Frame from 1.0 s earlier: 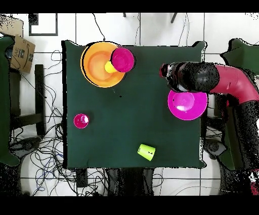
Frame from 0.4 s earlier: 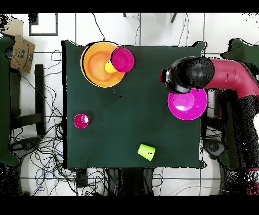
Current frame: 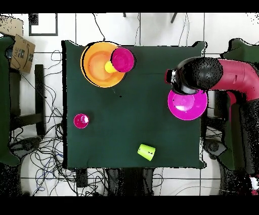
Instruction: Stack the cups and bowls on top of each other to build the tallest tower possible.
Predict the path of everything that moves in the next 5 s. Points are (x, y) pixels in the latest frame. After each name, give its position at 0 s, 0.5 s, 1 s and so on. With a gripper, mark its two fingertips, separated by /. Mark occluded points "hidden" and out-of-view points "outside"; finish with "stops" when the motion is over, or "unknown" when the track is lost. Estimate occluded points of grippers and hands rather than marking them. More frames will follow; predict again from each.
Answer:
gripper: (172, 78)/(181, 79) (177, 80)/(186, 81) (178, 82)/(186, 84) (172, 84)/(181, 86) (165, 80)/(174, 82) (158, 80)/(166, 81) (156, 80)/(163, 81) (158, 79)/(166, 80) (160, 78)/(169, 79) (161, 78)/(169, 79) (163, 79)/(171, 80)

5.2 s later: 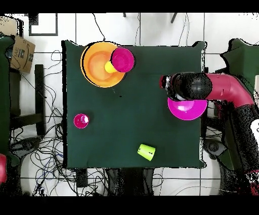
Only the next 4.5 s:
gripper: (164, 80)/(172, 81) (167, 84)/(175, 85) (162, 87)/(169, 88) (158, 89)/(165, 90) (161, 88)/(169, 88) (174, 86)/(182, 87) (177, 88)/(184, 89) (179, 93)/(186, 94) (181, 97)/(188, 99) (185, 97)/(192, 99)

